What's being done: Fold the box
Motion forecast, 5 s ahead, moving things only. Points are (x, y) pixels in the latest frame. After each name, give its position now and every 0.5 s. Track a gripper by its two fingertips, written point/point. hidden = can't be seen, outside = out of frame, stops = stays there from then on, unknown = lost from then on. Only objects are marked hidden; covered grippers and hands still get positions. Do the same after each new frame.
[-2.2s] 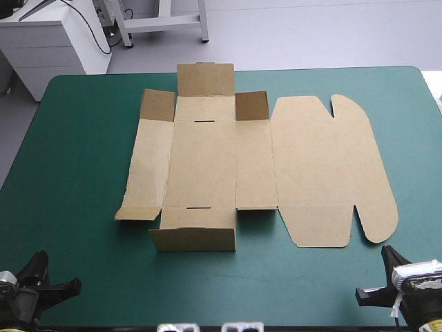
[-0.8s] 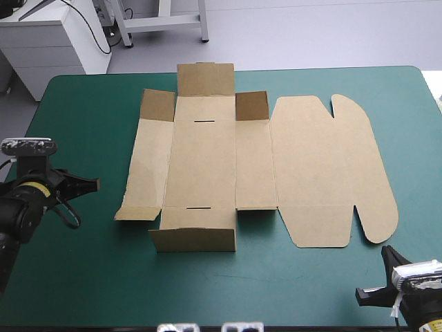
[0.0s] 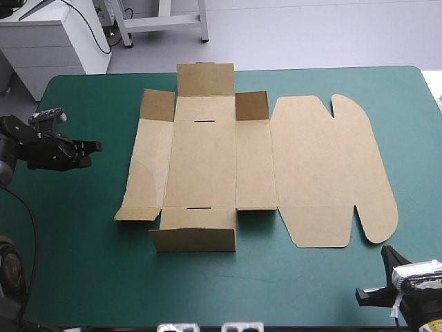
brown cardboard box: (257, 163) (257, 163) (257, 163) (261, 162) (268, 160) (273, 159) (274, 158) (272, 160) (254, 173) (237, 187) (222, 192)
left gripper: (90, 160)/(90, 164) (104, 177)/(103, 181) (119, 174)/(105, 183) (137, 171)/(115, 185) (159, 174)/(137, 186) (165, 176)/(153, 183) (170, 168)/(167, 171) (169, 166)/(167, 169) (154, 159)/(152, 161) (140, 152)/(137, 152) (140, 138)/(138, 136)

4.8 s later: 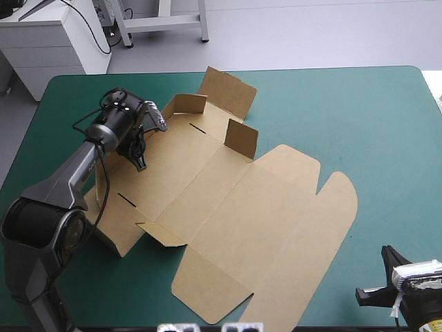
brown cardboard box: (224, 196) (216, 184) (232, 189) (248, 202) (251, 217) (243, 227) (247, 219) (250, 221) (253, 224) stops
left gripper: (130, 147)/(126, 146) (163, 118)/(161, 115) (191, 117)/(190, 113) (207, 135)/(206, 132) (206, 152)/(206, 149) (199, 157)/(198, 153) (203, 140)/(203, 136) (204, 143)/(203, 139) (205, 146)/(204, 142) stops
right gripper: (385, 247)/(389, 246) (385, 247)/(389, 246) (385, 247)/(389, 246) (385, 247)/(389, 246) (385, 247)/(389, 246) (385, 247)/(389, 246) (385, 247)/(389, 246) (385, 247)/(389, 246) (385, 247)/(389, 246) (385, 236)/(389, 235) (385, 217)/(389, 216)

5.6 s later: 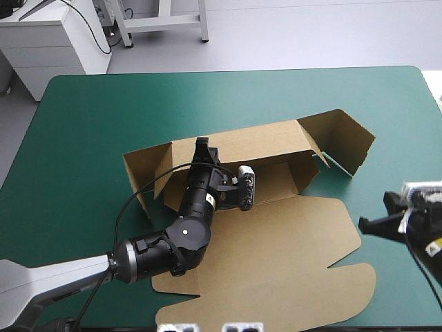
right gripper: (385, 194)/(389, 193) (365, 111)/(369, 109) (342, 102)/(345, 100) (332, 119)/(334, 120) (337, 129)/(340, 130) (343, 138)/(346, 139) (340, 150)/(343, 150) (334, 159)/(337, 157) (320, 176)/(322, 173) (307, 192)/(322, 180) (295, 193)/(322, 176)

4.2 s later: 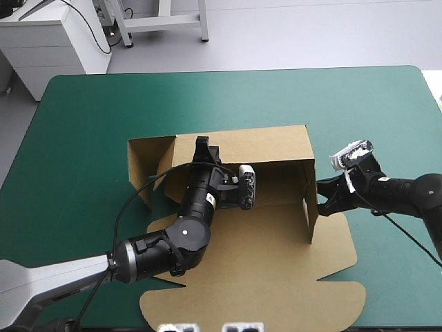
brown cardboard box: (247, 229) (247, 229) (247, 229) (249, 232) (252, 234) (255, 236) (257, 235) (258, 231) stops
left gripper: (207, 145)/(207, 142) (207, 145)/(207, 142) (207, 146)/(207, 143) (209, 146)/(209, 143) (212, 147)/(211, 143) (215, 154)/(215, 141) (224, 172)/(228, 142) (231, 194)/(236, 165) (184, 193)/(169, 166) (114, 174)/(109, 155) (83, 171)/(95, 159)
right gripper: (316, 185)/(317, 182) (301, 197)/(325, 178) (290, 191)/(320, 174) (292, 179)/(324, 168) (295, 169)/(326, 163) (301, 170)/(318, 166) (305, 167)/(310, 166) (304, 159)/(309, 158) (303, 156)/(307, 155) stops

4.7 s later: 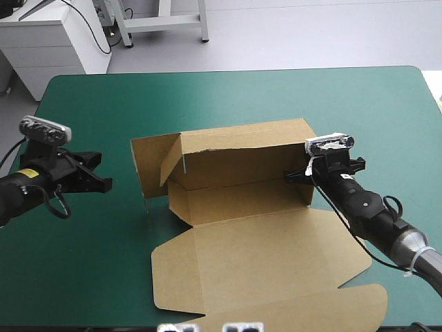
brown cardboard box: (258, 230) (259, 228) (260, 225) (261, 225) (261, 225) (261, 226) (263, 229) (258, 220) (256, 213) (269, 224) (270, 225)
left gripper: (84, 169)/(100, 156) (82, 172)/(92, 162) (81, 175)/(83, 169) (80, 176)/(78, 172) (80, 174)/(78, 170) (79, 172)/(78, 169) (82, 173)/(80, 169) (95, 175)/(93, 172) stops
right gripper: (303, 156)/(307, 155) (300, 151)/(304, 150) (297, 146)/(302, 145) (294, 143)/(299, 142) (295, 144)/(300, 142) (302, 146)/(307, 145) (308, 149)/(312, 148) (305, 142)/(310, 142) (305, 139)/(310, 138) (305, 146)/(311, 145) (307, 141)/(336, 140)

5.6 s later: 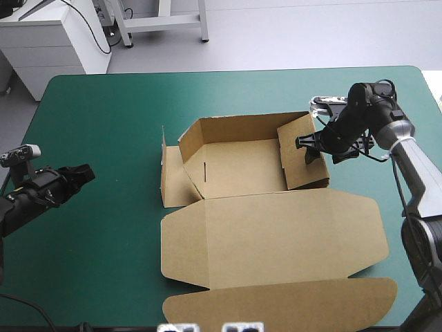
brown cardboard box: (270, 225) (270, 224) (276, 229) (264, 208) (246, 180) (245, 180) (269, 192) (276, 193) (285, 192) (284, 190) (283, 187)
left gripper: (95, 178)/(93, 174) (93, 176)/(92, 173) (92, 172)/(90, 169) (102, 175)/(101, 171) (118, 180)/(117, 176) (141, 175)/(139, 172) (166, 153)/(165, 150) (177, 148)/(177, 144) (193, 139)/(193, 135) (200, 138)/(200, 135) (207, 138)/(206, 134)
right gripper: (307, 163)/(335, 163) (306, 169)/(329, 168) (309, 169)/(319, 168) (310, 148)/(314, 147) (308, 123)/(312, 122) (305, 123)/(309, 122) (313, 132)/(317, 131) (319, 133)/(324, 132) (325, 132)/(329, 131) (321, 127)/(325, 126) (317, 122)/(321, 121)

